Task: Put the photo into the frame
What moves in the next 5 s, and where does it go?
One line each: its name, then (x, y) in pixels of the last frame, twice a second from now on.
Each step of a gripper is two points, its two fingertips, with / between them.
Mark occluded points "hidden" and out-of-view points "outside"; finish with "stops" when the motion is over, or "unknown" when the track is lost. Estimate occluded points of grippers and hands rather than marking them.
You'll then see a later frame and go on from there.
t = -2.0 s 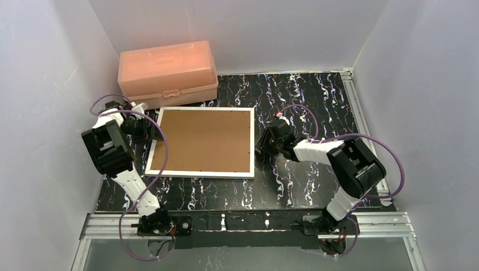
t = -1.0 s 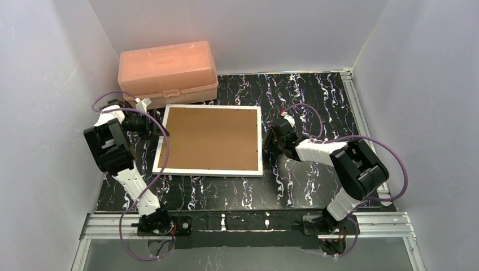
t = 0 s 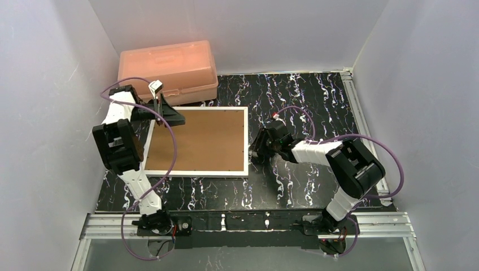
white picture frame: (198, 141) (198, 141) (198, 141) (203, 142) (209, 145) (209, 143) (205, 145) (201, 149) (196, 153) (196, 159) (196, 162)
robot's left gripper: (185, 122)/(185, 118) (141, 135)/(149, 136) (138, 146)/(145, 147) (147, 144)/(152, 145) (157, 142)/(161, 143) (157, 142)/(161, 143) (152, 140)/(155, 141) (151, 136)/(153, 137) (151, 129)/(154, 130) (185, 146)/(186, 146) (163, 119)/(172, 120)
robot's right gripper: (250, 148)/(258, 151) (251, 148)/(267, 153) (239, 145)/(258, 148) (234, 145)/(253, 147) (241, 149)/(259, 155) (242, 139)/(258, 147) (236, 145)/(250, 154) (230, 154)/(243, 163) (217, 160)/(229, 169) (206, 111)/(205, 109) (233, 155)/(249, 157)

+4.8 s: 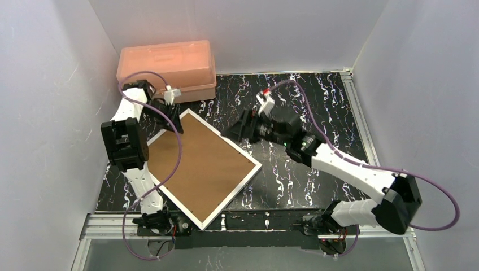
white picture frame: (196, 162) (196, 162) (196, 162) (208, 169) (216, 174) (216, 174) (217, 174) (218, 168) (219, 164) (219, 158) (225, 152)
robot's left gripper: (178, 132)/(183, 132) (146, 133)/(149, 134) (145, 140)/(146, 140) (156, 145)/(157, 145) (170, 150)/(170, 150) (170, 150)/(170, 150) (170, 150)/(171, 150) (170, 150)/(171, 150) (169, 149)/(170, 149) (168, 147)/(169, 147) (176, 153)/(177, 153)
robot's right gripper: (221, 133)/(234, 133) (248, 172)/(264, 176) (248, 173)/(264, 179) (241, 181)/(260, 186) (248, 196)/(266, 203) (241, 206)/(258, 215) (239, 202)/(253, 214) (244, 201)/(255, 207) (248, 193)/(260, 193) (250, 182)/(260, 183) (250, 158)/(253, 163)

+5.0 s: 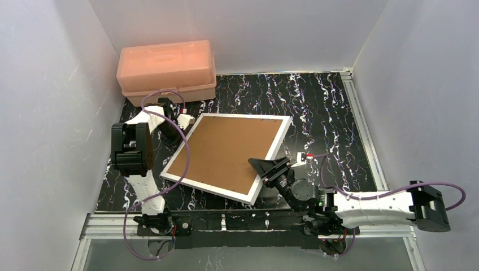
white picture frame: (225, 152) (231, 148) (224, 140) (215, 145) (211, 142) (214, 136) (219, 130) (220, 128) (219, 128) (220, 125) (222, 122)
robot's left gripper: (177, 153)/(177, 153) (182, 153)/(182, 153) (183, 152)/(184, 152) (180, 149)/(181, 149) (172, 140)/(173, 140) (174, 137)/(175, 137) (179, 137)/(180, 137) (190, 168)/(191, 168) (189, 170)/(189, 175) (200, 163)/(197, 170) (213, 155)/(210, 159)
robot's right gripper: (250, 158)/(253, 162) (259, 150)/(266, 154) (255, 129)/(265, 131) (250, 135)/(259, 136) (244, 126)/(252, 127) (238, 92)/(245, 91) (229, 92)/(236, 89) (226, 93)/(233, 90) (224, 92)/(230, 88) stops

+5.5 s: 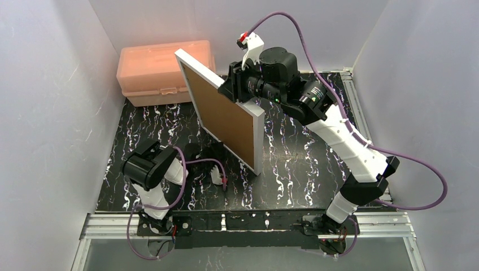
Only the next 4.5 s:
white picture frame: (224, 118) (214, 132) (218, 138) (237, 134) (249, 132) stops
robot's left gripper: (222, 143)/(221, 145) (207, 142)/(207, 143) (197, 155)/(197, 156) (197, 161)/(197, 162) (197, 163)/(197, 165) (193, 134)/(200, 140) (166, 142)/(183, 140) (164, 139)/(183, 138) (165, 135)/(184, 134) (169, 136)/(189, 137)
robot's right gripper: (218, 89)/(225, 86) (205, 104)/(211, 100) (196, 150)/(201, 145) (211, 169)/(211, 169) (242, 143)/(244, 142) (291, 122)/(310, 126) (320, 132)/(340, 139) (324, 137)/(344, 144) (325, 131)/(344, 138) (319, 132)/(339, 136)

